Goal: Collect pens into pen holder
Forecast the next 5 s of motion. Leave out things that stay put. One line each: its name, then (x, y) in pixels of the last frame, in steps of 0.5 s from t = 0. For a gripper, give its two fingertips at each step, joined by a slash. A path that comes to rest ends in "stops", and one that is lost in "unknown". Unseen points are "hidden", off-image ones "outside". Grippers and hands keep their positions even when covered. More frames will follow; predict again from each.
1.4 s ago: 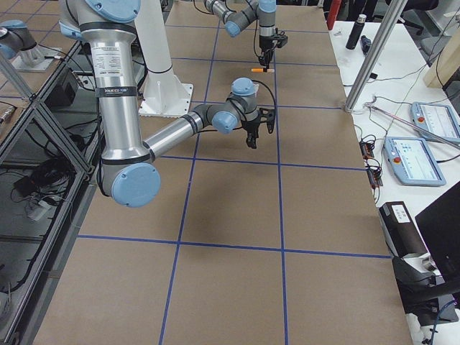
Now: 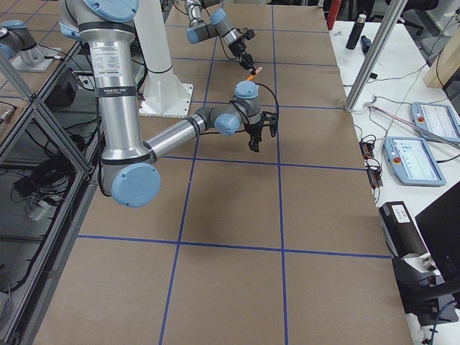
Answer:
orange pen: (254, 75) (255, 76) (254, 80) (252, 85) stops
robot's left gripper: (256, 74)/(255, 75) (255, 76)/(255, 77) (256, 78)/(256, 78) (257, 74)/(254, 77) (255, 66)/(251, 70) (256, 47)/(254, 52) (261, 22)/(258, 26) (262, 10)/(259, 17) (263, 7)/(262, 13) (263, 7)/(262, 13) (264, 3)/(263, 9)
robot's right gripper: (259, 142)/(257, 151) (259, 142)/(257, 152) (259, 142)/(257, 152) (259, 143)/(257, 152) (261, 143)/(259, 153) (269, 159)/(268, 170) (276, 199)/(277, 214) (268, 225)/(268, 242) (270, 222)/(270, 238) (277, 212)/(279, 231) (276, 205)/(278, 230)

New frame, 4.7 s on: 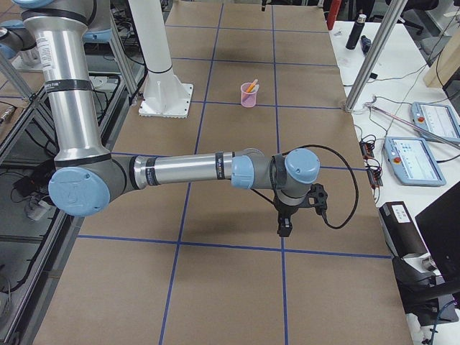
robot's left gripper: (263, 6)/(262, 11) (264, 3)/(263, 8) (263, 1)/(263, 6) outside/(264, 3) stops
robot's right gripper: (278, 207)/(281, 232) (273, 205)/(275, 230) (270, 208)/(272, 233) (271, 206)/(273, 231) (271, 208)/(274, 233) (270, 212)/(274, 237) (271, 216)/(275, 241) (269, 231)/(274, 256) (268, 228)/(274, 253) (269, 226)/(275, 251) (272, 221)/(276, 246)

